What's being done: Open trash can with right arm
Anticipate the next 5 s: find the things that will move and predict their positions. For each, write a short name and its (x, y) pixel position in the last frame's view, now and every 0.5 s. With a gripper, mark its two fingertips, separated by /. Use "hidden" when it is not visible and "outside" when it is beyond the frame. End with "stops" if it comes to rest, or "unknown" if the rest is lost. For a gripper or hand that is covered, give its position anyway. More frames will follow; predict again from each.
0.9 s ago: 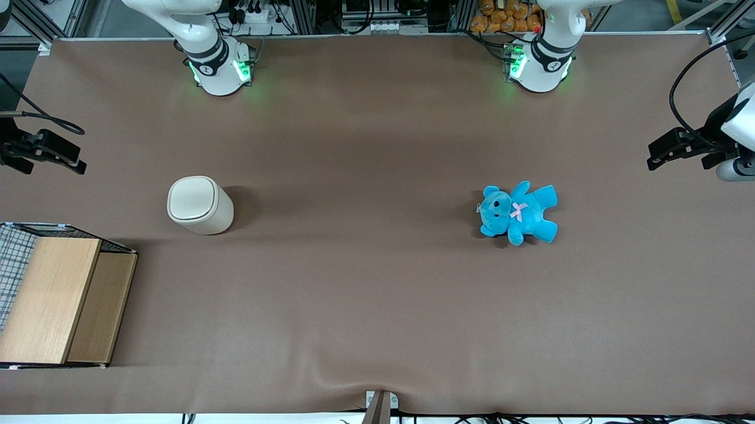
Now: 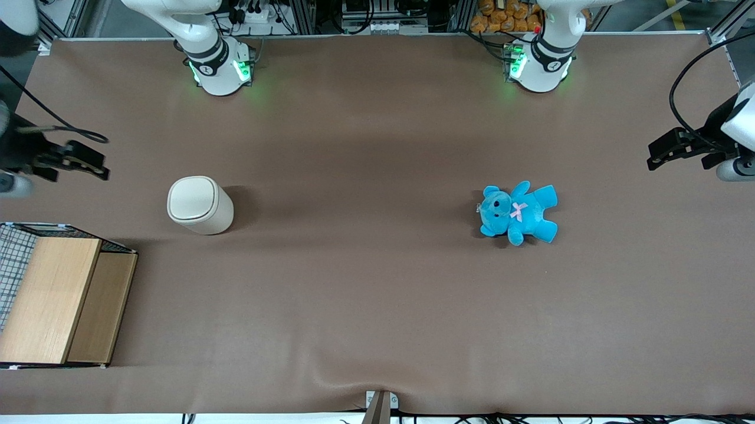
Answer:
gripper: (62, 178)/(108, 176) (116, 187)/(156, 181) (157, 183)/(163, 182) (174, 180)/(174, 180) (183, 187)/(184, 187) (171, 199)/(171, 199) stops

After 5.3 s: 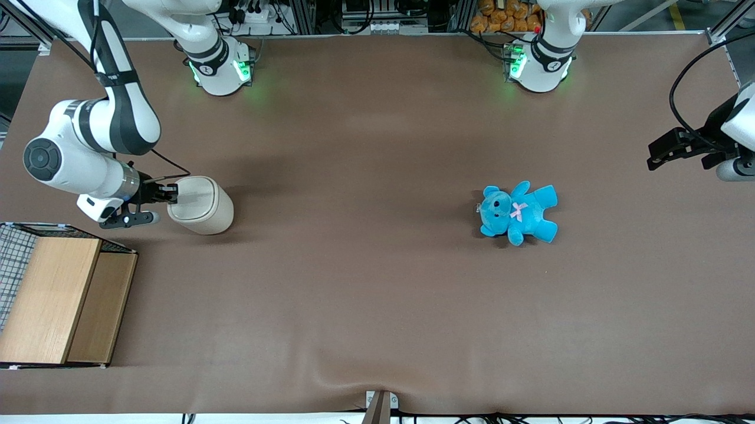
gripper: (174, 200)/(175, 200) (172, 195)/(173, 195) (174, 191)/(174, 190) (168, 190)/(178, 188) (130, 196)/(167, 189) (100, 200)/(141, 195) (75, 201)/(117, 197) (45, 182)/(92, 177) (38, 175)/(85, 172) stops

